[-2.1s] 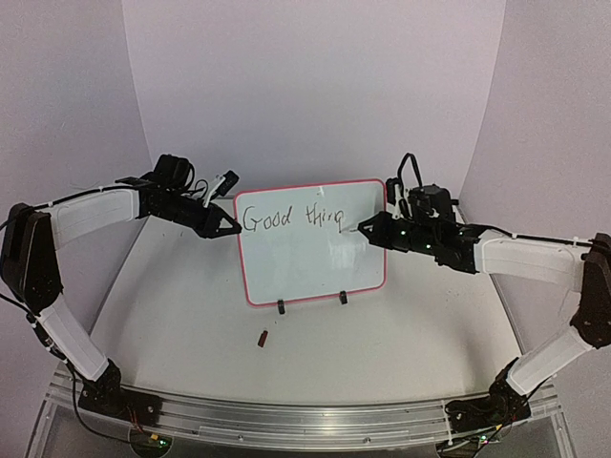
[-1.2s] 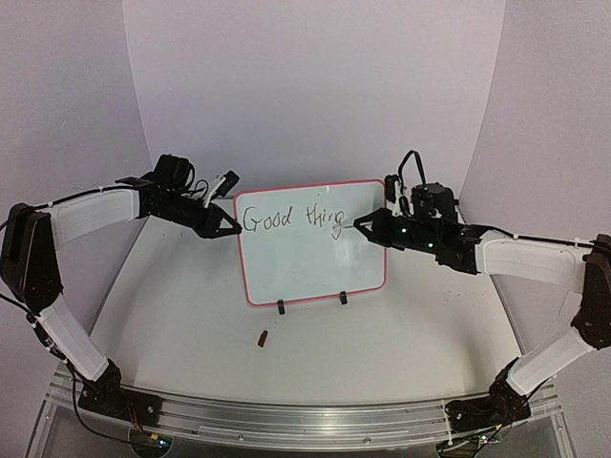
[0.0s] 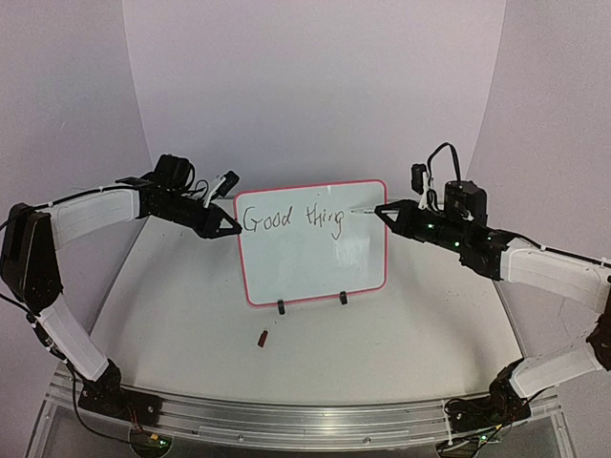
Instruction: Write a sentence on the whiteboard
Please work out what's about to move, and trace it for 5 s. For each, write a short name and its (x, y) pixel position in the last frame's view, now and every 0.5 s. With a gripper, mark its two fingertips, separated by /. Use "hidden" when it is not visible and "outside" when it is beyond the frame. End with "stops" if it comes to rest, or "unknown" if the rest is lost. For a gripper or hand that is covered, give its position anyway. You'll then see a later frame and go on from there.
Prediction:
white marker pen: (374, 212) (368, 218) (368, 218) (368, 218) (368, 218) (373, 217) (369, 224) (363, 223) (344, 235) (325, 247) (298, 263)
right gripper: (374, 212)/(376, 207) (368, 217)/(368, 212) (368, 217)/(369, 212) (368, 217)/(369, 212) (368, 217)/(369, 212) (373, 217)/(375, 212) (369, 223)/(371, 218) (363, 223)/(365, 218) (344, 235)/(346, 230) (325, 247)/(327, 242) (297, 263)/(299, 258)

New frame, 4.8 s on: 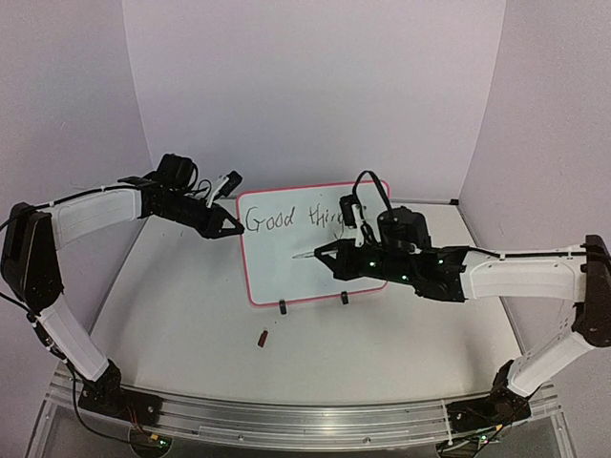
white marker pen: (314, 254) (282, 271) (274, 267) (277, 256) (276, 261) (275, 270) (277, 270) (282, 267) (287, 274) (291, 270) (295, 262)
right gripper: (314, 254)/(315, 249) (280, 271)/(282, 266) (272, 267)/(274, 263) (275, 256)/(277, 251) (274, 261)/(276, 257) (275, 270)/(276, 265) (277, 269)/(278, 265) (282, 266)/(283, 261) (286, 273)/(287, 269) (290, 270)/(292, 265) (294, 262)/(296, 258)

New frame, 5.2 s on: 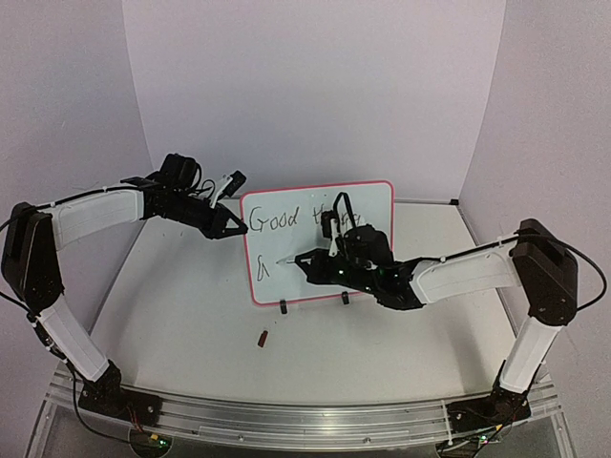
white marker pen: (295, 261) (290, 263) (291, 267) (295, 259) (295, 262) (299, 261) (304, 260) (309, 259) (302, 260) (299, 265) (299, 282)
right gripper: (294, 261)/(296, 257) (289, 262)/(290, 258) (291, 266)/(292, 261) (294, 259)/(296, 254) (294, 262)/(296, 257) (298, 261)/(300, 257) (303, 260)/(305, 255) (308, 259)/(310, 254) (301, 260)/(302, 255) (298, 265)/(300, 260) (299, 281)/(300, 276)

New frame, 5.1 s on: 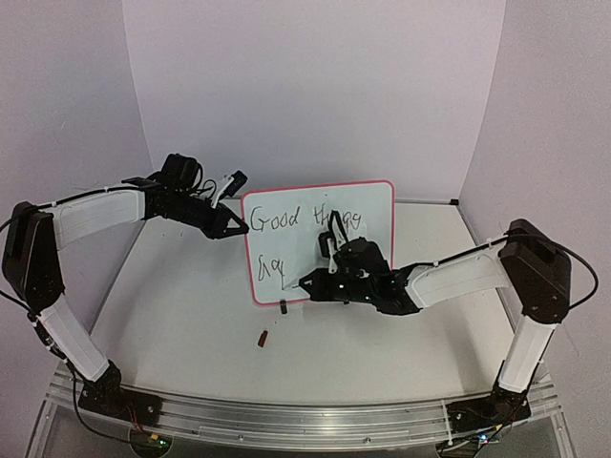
white marker pen: (299, 285) (302, 260) (301, 260) (303, 263) (304, 267) (300, 268) (309, 260) (309, 256) (309, 262) (308, 280) (312, 275)
right gripper: (299, 284)/(300, 280) (302, 260)/(303, 256) (300, 260)/(302, 255) (303, 263)/(305, 258) (303, 266)/(305, 262) (299, 268)/(301, 263) (308, 260)/(309, 255) (309, 256)/(310, 251) (309, 261)/(310, 256) (308, 279)/(309, 274) (312, 274)/(313, 269)

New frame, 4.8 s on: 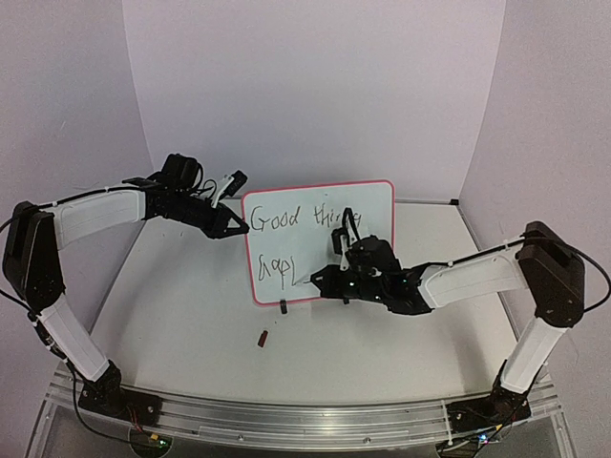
white marker pen: (310, 281) (316, 262) (313, 261) (313, 259) (313, 258) (314, 262) (319, 259) (322, 258) (322, 263) (325, 260) (321, 257)
right gripper: (310, 280)/(311, 275) (315, 262)/(317, 258) (312, 261)/(314, 257) (312, 258)/(314, 253) (313, 257)/(314, 253) (313, 261)/(315, 256) (318, 258)/(320, 254) (322, 258)/(323, 253) (322, 262)/(324, 257) (325, 259)/(326, 255) (321, 256)/(322, 252)

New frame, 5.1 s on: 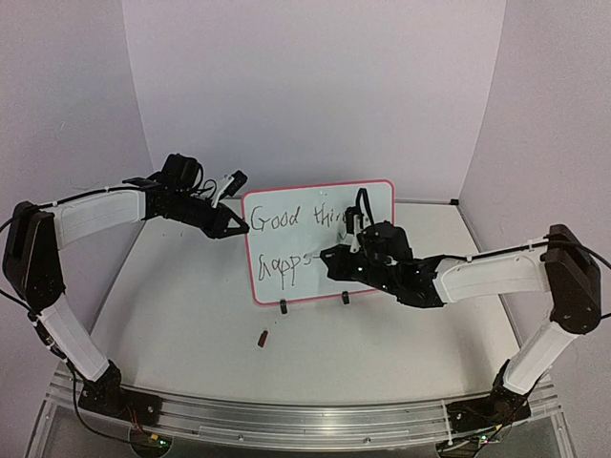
white marker pen: (320, 257) (318, 265) (321, 270) (329, 263) (334, 255) (332, 256) (330, 262) (331, 263) (334, 259) (337, 262) (338, 265)
right gripper: (320, 256)/(321, 251) (318, 264)/(319, 259) (321, 269)/(322, 264) (328, 262)/(329, 257) (333, 254)/(334, 250) (331, 256)/(333, 251) (329, 261)/(331, 256) (330, 262)/(332, 258) (334, 259)/(335, 254) (337, 261)/(338, 257) (338, 264)/(339, 259)

